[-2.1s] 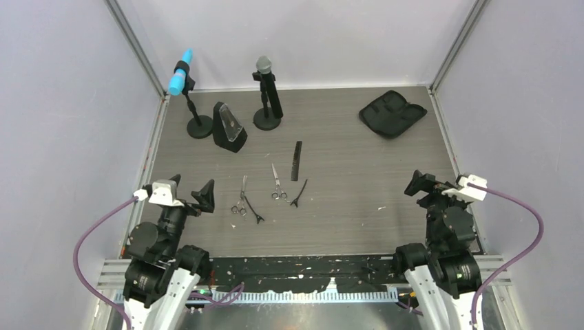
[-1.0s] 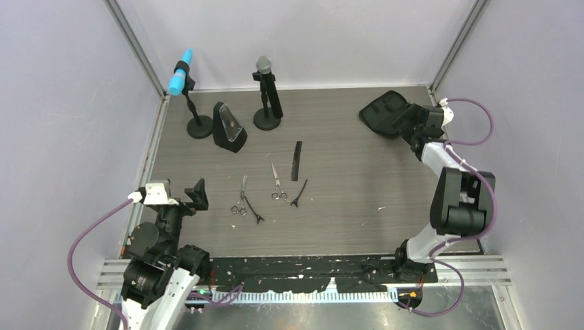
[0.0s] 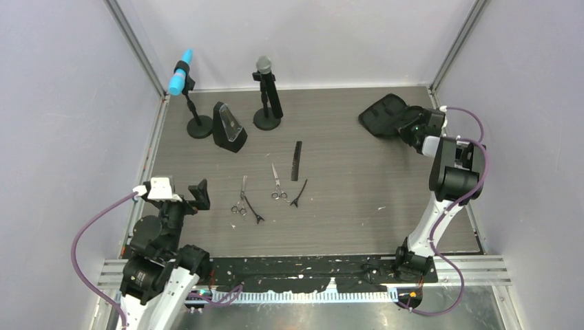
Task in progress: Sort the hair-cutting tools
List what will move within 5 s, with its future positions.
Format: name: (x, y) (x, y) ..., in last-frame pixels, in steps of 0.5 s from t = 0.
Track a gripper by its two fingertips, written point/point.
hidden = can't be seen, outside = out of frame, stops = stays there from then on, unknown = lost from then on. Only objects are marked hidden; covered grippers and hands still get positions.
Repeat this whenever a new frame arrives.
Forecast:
black zippered tool case: (391, 116) (373, 146) (354, 177) (338, 192) stops
black hair clip: (299, 193) (299, 193) (299, 193) (299, 193) (299, 193) (299, 193) (299, 193) (299, 193) (299, 193) (300, 191) (339, 192)
robot's left gripper: (173, 178)/(205, 178) (186, 179)/(216, 181) (208, 179)/(236, 183) (207, 179)/(235, 184) (204, 178)/(232, 183) (197, 178)/(226, 181) (195, 178)/(224, 180) (195, 178)/(224, 180) (195, 178)/(224, 180) (192, 181)/(222, 181) (235, 184)/(261, 184)
robot's right gripper: (396, 129)/(397, 131) (385, 156)/(386, 158) (369, 186)/(371, 187) (351, 201)/(353, 202) (358, 189)/(372, 191) (334, 181)/(352, 179) (283, 190)/(300, 186) (288, 192)/(301, 190) (295, 196)/(300, 195) (302, 194)/(304, 194) (336, 192)/(338, 192)

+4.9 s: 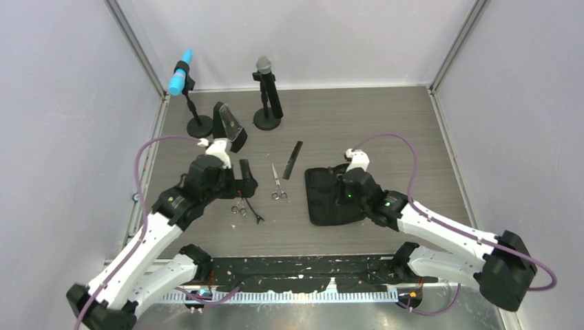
black zippered tool case: (335, 194) (335, 194) (335, 194) (335, 194) (332, 200) (326, 208) (321, 214) stops
black hair clip: (338, 191) (354, 200) (354, 201) (355, 201) (356, 201) (353, 209) (350, 216) (349, 219) (347, 216) (345, 204) (344, 198)
robot's left gripper: (231, 183)/(257, 183) (282, 181)/(308, 183) (295, 187)/(320, 189) (302, 192)/(316, 193) (305, 197)/(305, 197) (295, 204)/(295, 204) (293, 204)/(293, 204) stops
robot's right gripper: (334, 190)/(335, 190) (349, 204)/(350, 204) (349, 205)/(350, 205) (351, 204)/(352, 204) (351, 206)/(352, 206) (343, 223)/(344, 223) (339, 228)/(340, 229) (338, 233)/(339, 233) (340, 228)/(341, 229) (337, 214)/(338, 214) (341, 209)/(342, 209)

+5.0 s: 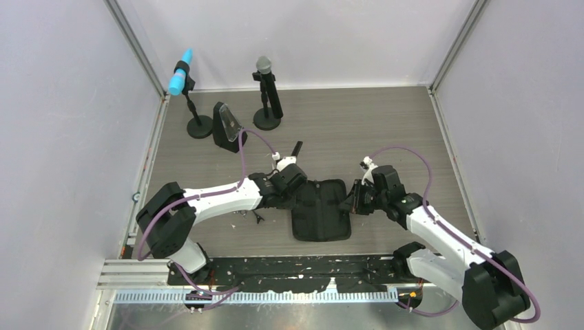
black hair clip: (344, 198) (340, 199) (330, 201) (332, 200) (334, 200) (335, 200) (335, 197) (338, 201) (344, 213) (344, 217) (340, 213)
robot's left gripper: (292, 203)/(292, 203) (281, 190)/(301, 192) (310, 182)/(325, 186) (321, 187)/(332, 185) (327, 188)/(333, 187) (328, 184)/(328, 184) (332, 184)/(332, 183) (313, 182)/(324, 180) (284, 195)/(296, 196) (286, 200)/(297, 201) (289, 204)/(296, 205)
robot's right gripper: (340, 208)/(341, 208) (337, 209)/(338, 209) (328, 200)/(328, 200) (330, 200)/(330, 199) (331, 201)/(332, 200) (327, 201)/(333, 197) (328, 199)/(332, 195) (334, 199)/(335, 199) (341, 221)/(342, 221) (340, 224)/(342, 224) (337, 221)/(338, 221)

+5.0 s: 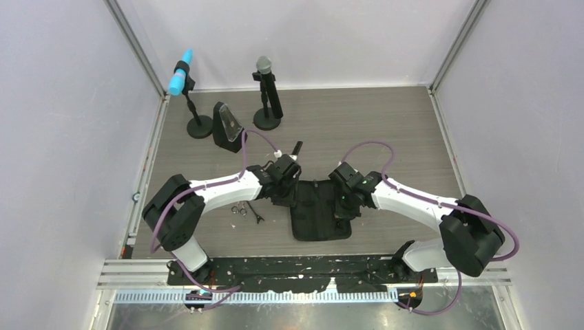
black hair clip: (339, 212) (336, 207) (340, 207) (345, 207) (345, 208) (342, 206) (338, 202) (334, 198) stops
robot's left gripper: (290, 205)/(296, 205) (292, 207)/(294, 208) (294, 180)/(306, 181) (312, 183)/(321, 184) (314, 190)/(320, 191) stops
robot's right gripper: (337, 220)/(338, 220) (331, 217)/(332, 218) (335, 210)/(336, 210) (343, 215)/(344, 215) (339, 217)/(340, 216) (337, 213)/(338, 213) (334, 208)/(335, 208) (330, 204)/(334, 203) (334, 206)/(341, 204) (332, 212)/(338, 210) (334, 211)/(336, 210)

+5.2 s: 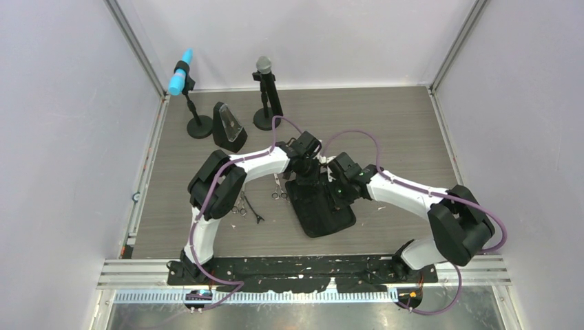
black hair clip: (253, 209) (253, 209) (253, 209) (253, 209) (253, 209) (256, 208) (268, 196) (283, 184) (297, 177) (310, 175) (331, 171)
robot's left gripper: (318, 190)/(320, 191) (318, 190)/(320, 190) (304, 184)/(313, 184) (263, 190)/(280, 189) (252, 208)/(265, 206) (259, 209)/(260, 209) (268, 195)/(268, 195) (287, 189)/(288, 189) (299, 182)/(299, 182) (299, 182)/(306, 179) (287, 204)/(301, 201)
robot's right gripper: (334, 207)/(335, 206) (332, 202)/(333, 202) (328, 197)/(337, 192) (337, 196)/(352, 192) (341, 199)/(357, 196) (342, 199)/(358, 196) (329, 198)/(344, 195) (296, 203)/(308, 196) (295, 195)/(304, 191) (304, 190)/(307, 188) (338, 181)/(343, 180)

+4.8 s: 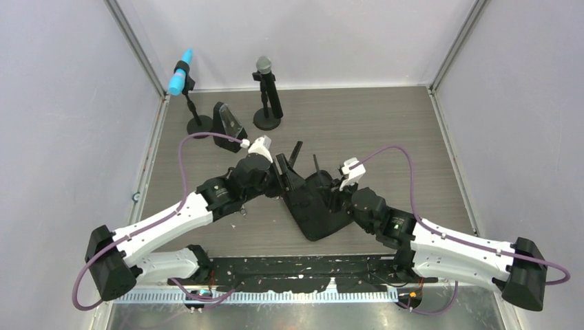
black hair clip: (319, 173) (344, 169) (346, 171) (347, 173) (345, 179) (341, 182) (332, 195) (320, 216) (313, 224) (313, 222) (309, 212)
robot's left gripper: (290, 185)/(303, 181) (285, 220)/(300, 218) (296, 224)/(300, 224) (273, 192)/(281, 194) (253, 195)/(271, 196) (270, 220)/(286, 219) (267, 202)/(274, 202) (273, 200)/(281, 201) (270, 191)/(285, 192) (272, 210)/(285, 208) (284, 188)/(288, 189)
robot's right gripper: (319, 187)/(323, 185) (342, 182)/(346, 181) (344, 184)/(348, 183) (347, 186)/(351, 184) (345, 191)/(349, 190) (343, 194)/(347, 192) (334, 207)/(338, 205) (327, 227)/(330, 226) (314, 236)/(318, 235) (325, 218)/(329, 216) (332, 221)/(336, 219)

